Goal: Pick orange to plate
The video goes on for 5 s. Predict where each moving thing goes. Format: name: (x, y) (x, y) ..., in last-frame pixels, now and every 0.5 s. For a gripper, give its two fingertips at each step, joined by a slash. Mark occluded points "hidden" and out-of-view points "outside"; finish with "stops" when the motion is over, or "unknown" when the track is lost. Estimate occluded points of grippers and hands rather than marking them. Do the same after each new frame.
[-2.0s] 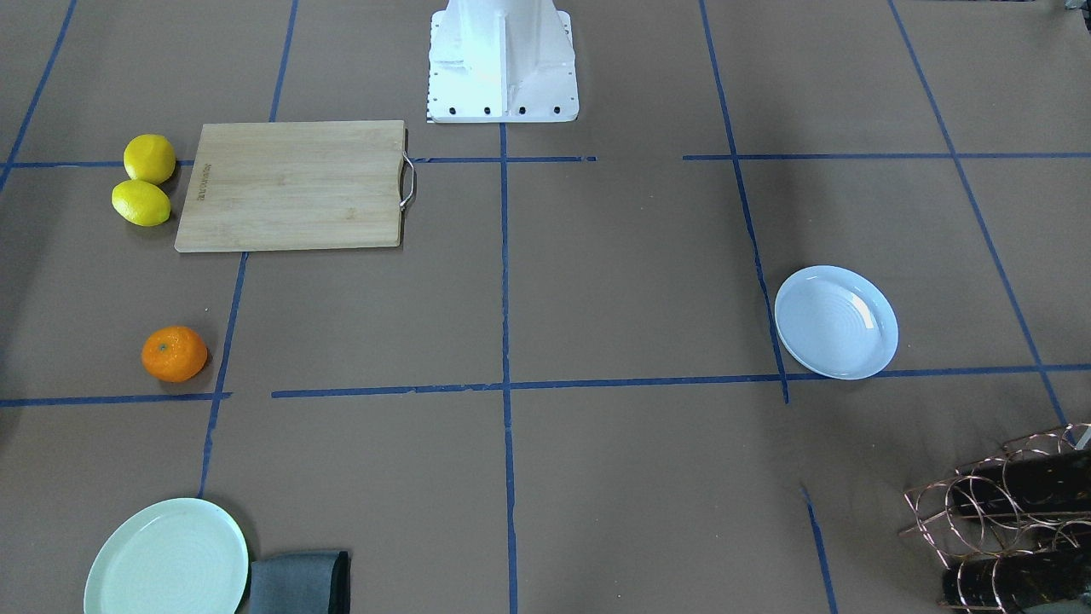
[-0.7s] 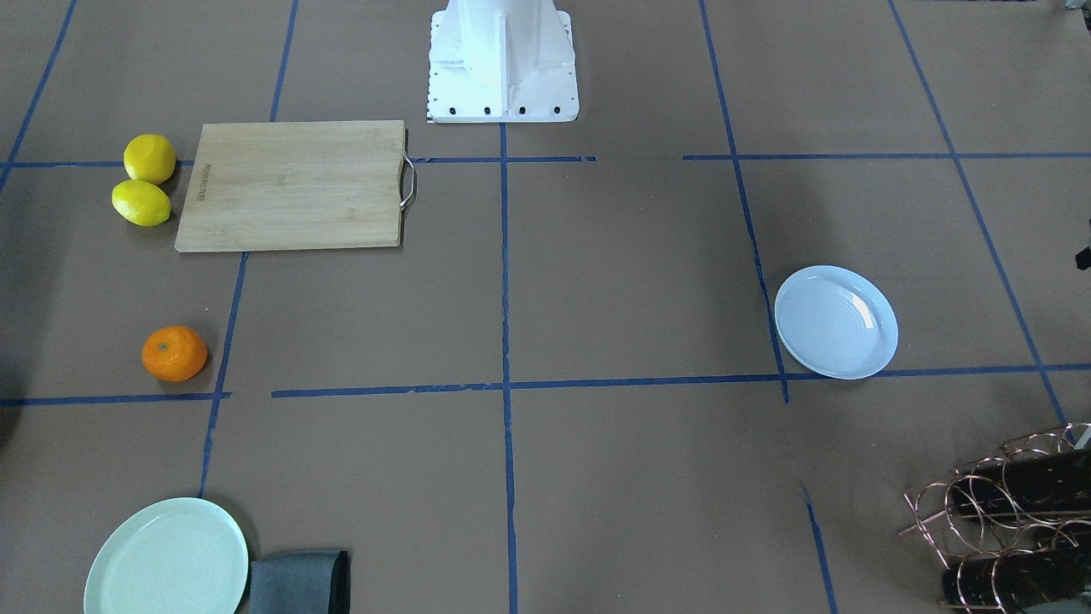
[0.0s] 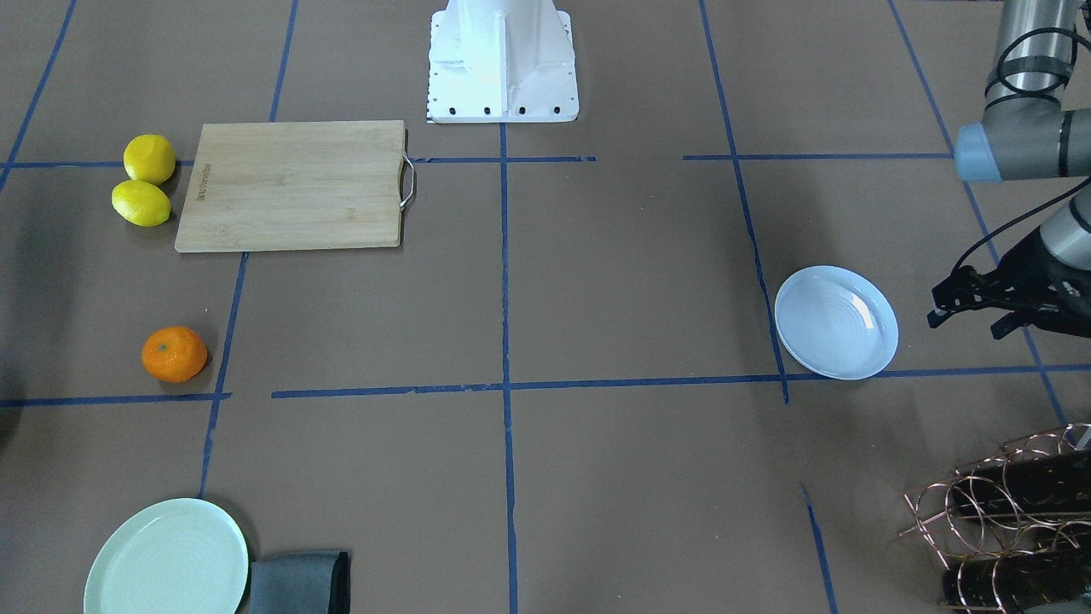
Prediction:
pale blue plate: (835, 322) (835, 322) (835, 322) (835, 321) (832, 317) (830, 312) (773, 315) (633, 331) (576, 331) (531, 323) (507, 320)
robot's left gripper: (961, 339)/(904, 331) (927, 339)/(875, 333) (912, 340)/(878, 336) (904, 339)/(874, 335) (887, 336)/(879, 335) (883, 317)/(881, 317) (870, 347)/(868, 347) (710, 334)/(708, 334) (572, 291)/(570, 292) (563, 302)/(562, 302) (583, 307)/(567, 308)
robot's right gripper: outside outside outside outside outside outside (64, 398)/outside (164, 393)/(91, 393) (173, 389)/(102, 386) (174, 387)/(104, 384) (183, 381)/(115, 377)

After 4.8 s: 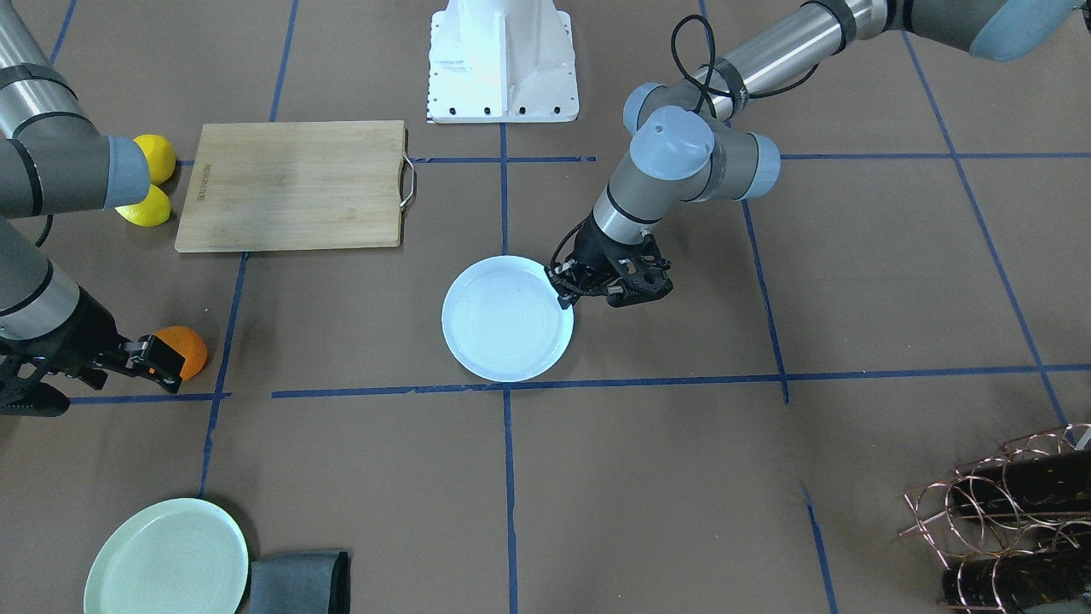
orange: (174, 353) (174, 353) (174, 353) (174, 353) (174, 353) (179, 350) (195, 345) (291, 331) (387, 318) (481, 306) (501, 319)
robot's left gripper: (569, 307)/(567, 308) (604, 307)/(566, 309) (619, 307)/(566, 308) (622, 308)/(569, 309) (624, 310)/(571, 311) (630, 311)/(577, 312) (724, 314)/(667, 306) (923, 327)/(858, 313) (1028, 328)/(954, 306) (1048, 321)/(976, 299) (1051, 321)/(981, 303)
robot's right gripper: (176, 386)/(106, 382) (194, 374)/(127, 369) (194, 366)/(128, 361) (203, 361)/(138, 355) (204, 357)/(140, 352) (202, 357)/(150, 353) (228, 346)/(174, 344) (354, 326)/(303, 325) (465, 302)/(416, 305) (508, 309)/(461, 312) (527, 312)/(468, 314)

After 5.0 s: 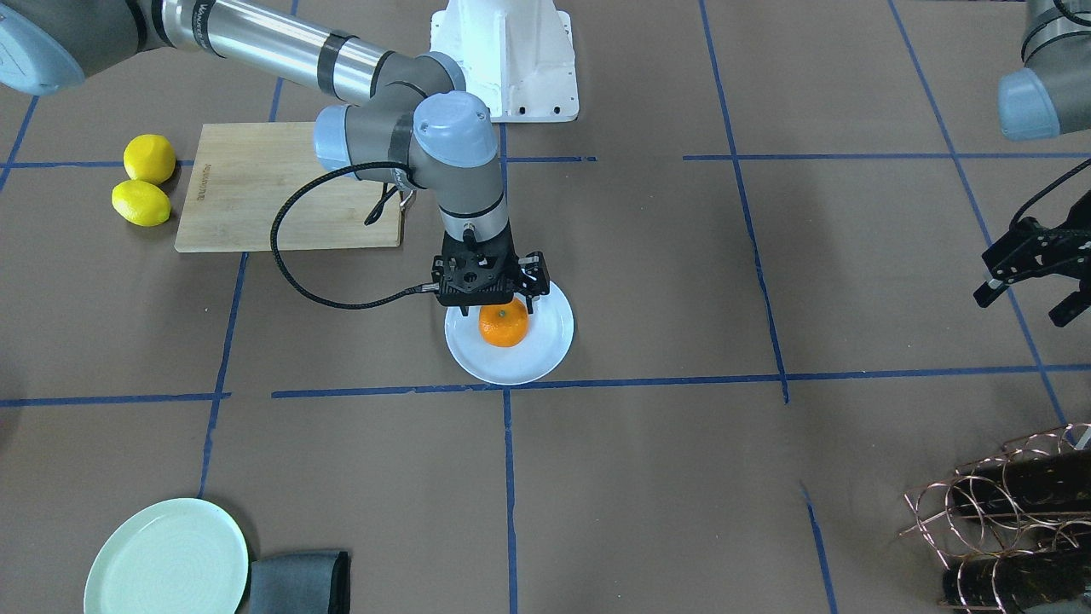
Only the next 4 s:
robot's left gripper: (1051, 321)/(981, 303) (1067, 312)/(996, 293) outside/(1085, 267) outside outside outside outside outside outside
robot's right gripper: (526, 312)/(467, 314) (463, 310)/(394, 307) (241, 324)/(154, 328) (6, 311)/outside outside outside outside outside outside

